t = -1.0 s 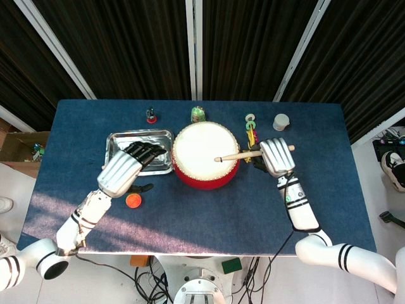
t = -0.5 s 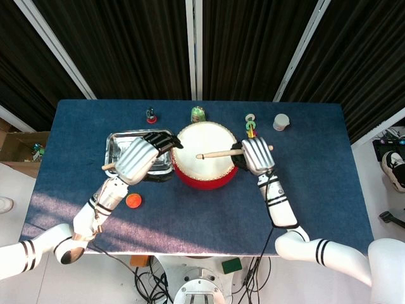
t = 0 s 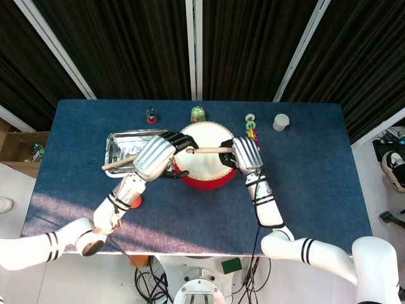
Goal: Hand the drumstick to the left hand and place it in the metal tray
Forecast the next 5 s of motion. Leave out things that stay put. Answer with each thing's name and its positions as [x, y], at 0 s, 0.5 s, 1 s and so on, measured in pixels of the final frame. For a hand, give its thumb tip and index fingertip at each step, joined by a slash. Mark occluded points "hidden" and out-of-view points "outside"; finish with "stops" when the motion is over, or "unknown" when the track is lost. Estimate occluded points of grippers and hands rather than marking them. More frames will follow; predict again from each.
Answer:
wooden drumstick: [223, 150] [218, 150] [217, 151] [217, 152] [215, 153] [206, 153] [193, 145] [158, 132] [125, 138] [134, 152] [136, 155]
left robot hand: [189, 172]/[197, 148] [205, 165]/[213, 143] [209, 160]/[212, 147] [209, 157]/[206, 153] [206, 158]/[204, 154] [202, 157]/[196, 156] [180, 153]/[171, 154] [144, 141]/[135, 144] [115, 147]/[106, 149] [125, 159]/[117, 159] [129, 163]/[123, 159]
right robot hand: [221, 153]/[221, 146] [216, 153]/[216, 146] [214, 154]/[215, 146] [216, 155]/[216, 147] [216, 156]/[217, 148] [216, 163]/[218, 136] [241, 160]/[247, 115] [265, 159]/[277, 111] [296, 163]/[317, 113] [306, 169]/[332, 119] [310, 171]/[337, 123]

